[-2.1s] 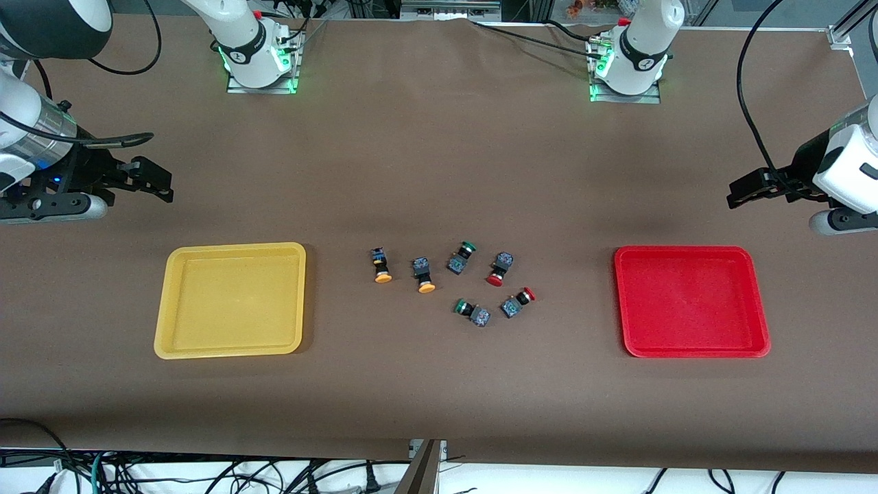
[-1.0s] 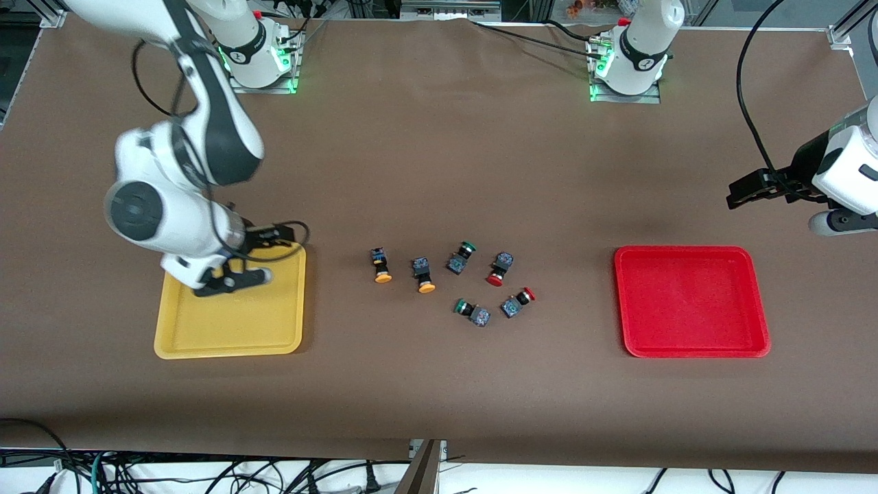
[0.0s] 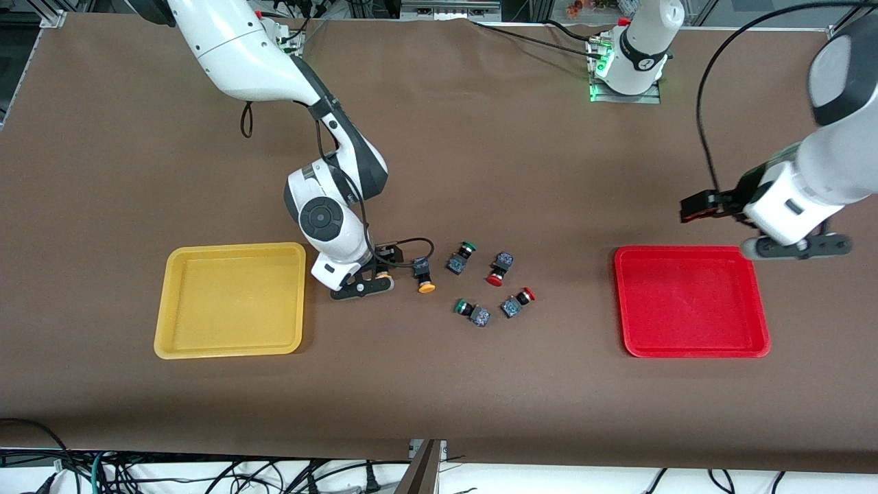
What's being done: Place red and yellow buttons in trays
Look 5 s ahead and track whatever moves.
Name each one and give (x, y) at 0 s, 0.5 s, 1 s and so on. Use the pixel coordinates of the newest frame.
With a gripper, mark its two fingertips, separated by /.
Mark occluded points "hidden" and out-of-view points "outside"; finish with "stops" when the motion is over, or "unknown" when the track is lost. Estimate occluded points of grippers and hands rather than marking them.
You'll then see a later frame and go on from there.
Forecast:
yellow push button: (380, 265) (363, 267) (347, 268) (271, 281) (235, 291) stops
yellow push button: (423, 274) (423, 274) (423, 274) (423, 274) (423, 274) (423, 274) (423, 274) (423, 274) (423, 274) (422, 275) (400, 278)
robot's left gripper: (682, 217)/(733, 215) (588, 256)/(633, 261) (536, 277)/(575, 287) (515, 283)/(549, 302) (509, 292)/(541, 313) (509, 297)/(540, 319) (506, 295)/(537, 316) (505, 294)/(534, 314) (512, 302)/(524, 310) (545, 325)/(559, 333) (632, 327)/(649, 332)
robot's right gripper: (356, 271)/(392, 264) (366, 263)/(391, 258) (360, 266)/(373, 264) (266, 287)/(279, 283) (225, 296)/(240, 290) (226, 301)/(262, 289) (310, 284)/(346, 275) (379, 273)/(415, 266) (403, 266)/(438, 262) (406, 269)/(435, 266) (407, 273)/(423, 271)

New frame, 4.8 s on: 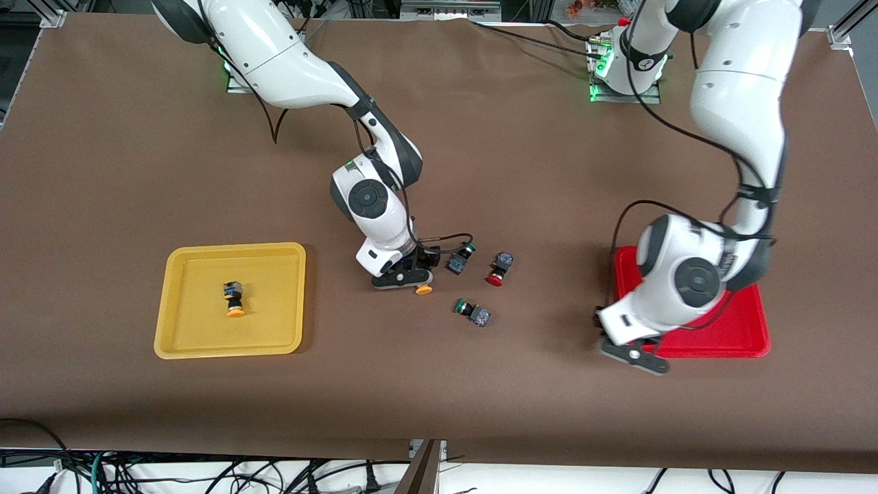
yellow push button: (421, 276) (357, 282) (291, 283) (265, 284) (265, 284) (274, 283) stops
red push button: hidden (702, 313) (727, 303) (730, 294) (723, 290) (719, 288) (719, 288) hidden (719, 288) stops
robot's left gripper: (600, 331)/(617, 338) (673, 314)/(690, 318) (721, 297)/(737, 299) (716, 290)/(731, 291) (711, 289)/(725, 290) (710, 288)/(725, 289) (701, 286)/(735, 289) (639, 288)/(675, 300) (565, 277)/(599, 294) (511, 263)/(543, 281) (489, 251)/(521, 268)
robot's right gripper: (412, 270)/(428, 268) (362, 279)/(379, 277) (271, 283)/(289, 280) (250, 280)/(267, 276) (253, 279)/(270, 276) (251, 280)/(279, 274) (233, 284)/(271, 277) (179, 226)/(225, 215) (124, 188)/(176, 179) (107, 192)/(161, 184) (109, 194)/(162, 186)

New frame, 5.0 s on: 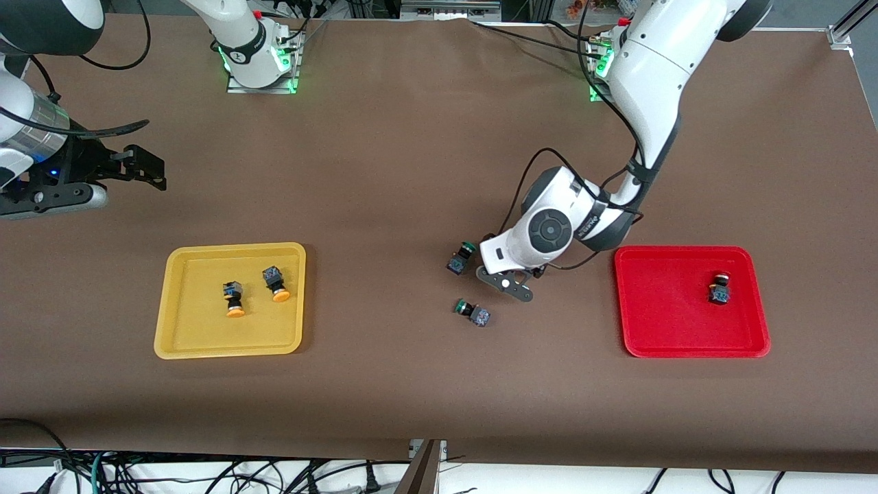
red push button: hidden hidden hidden hidden hidden (615, 308) (639, 301) (662, 294) stops
robot's left gripper: (490, 251)/(522, 269) (485, 250)/(516, 267) (483, 251)/(515, 268) (489, 257)/(509, 267) (530, 290)/(545, 295) (624, 311)/(640, 312) (653, 300)/(669, 300) (653, 289)/(668, 289) (648, 290)/(679, 290) (665, 301)/(705, 301) (700, 300)/(748, 300)

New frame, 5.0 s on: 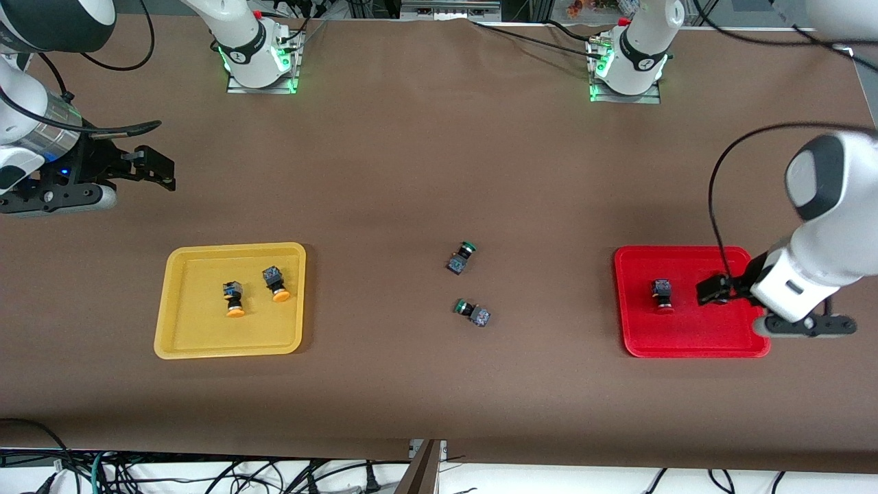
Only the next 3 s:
robot's left gripper: (699, 301)/(746, 302) (720, 230)/(774, 229) (737, 175)/(793, 171) (727, 173)/(782, 169) (729, 176)/(784, 172) (730, 183)/(785, 179) (729, 184)/(784, 180)

